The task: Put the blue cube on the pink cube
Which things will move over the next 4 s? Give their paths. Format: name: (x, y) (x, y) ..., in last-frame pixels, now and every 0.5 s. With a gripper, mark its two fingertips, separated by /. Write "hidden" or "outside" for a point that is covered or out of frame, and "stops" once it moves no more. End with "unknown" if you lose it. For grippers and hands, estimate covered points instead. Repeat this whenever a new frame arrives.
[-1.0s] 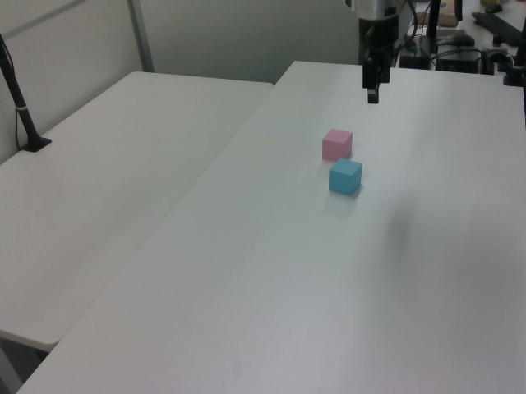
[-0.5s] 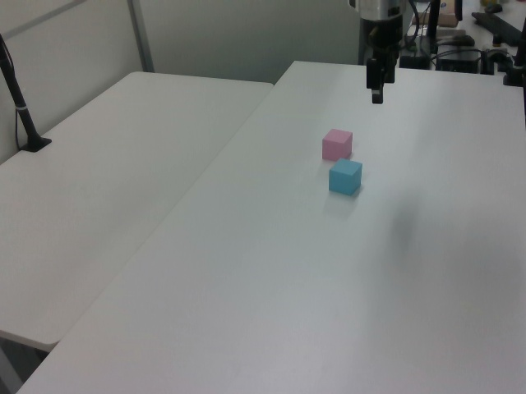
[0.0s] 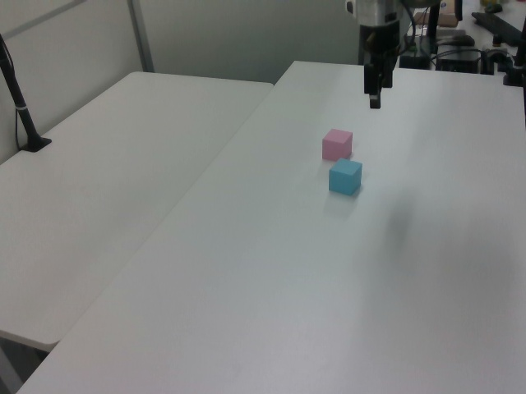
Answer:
blue cube: (345, 176) (345, 176) (345, 176) (344, 175) (340, 143) (345, 126) (344, 123) (339, 125) (339, 126)
gripper: (386, 90)/(375, 110) (360, 139)/(349, 159) (352, 159)/(340, 178) (351, 170)/(342, 182) (345, 135)/(337, 146) (350, 116)/(345, 126) (349, 115)/(343, 126) (346, 114)/(337, 129) (341, 101)/(329, 117)

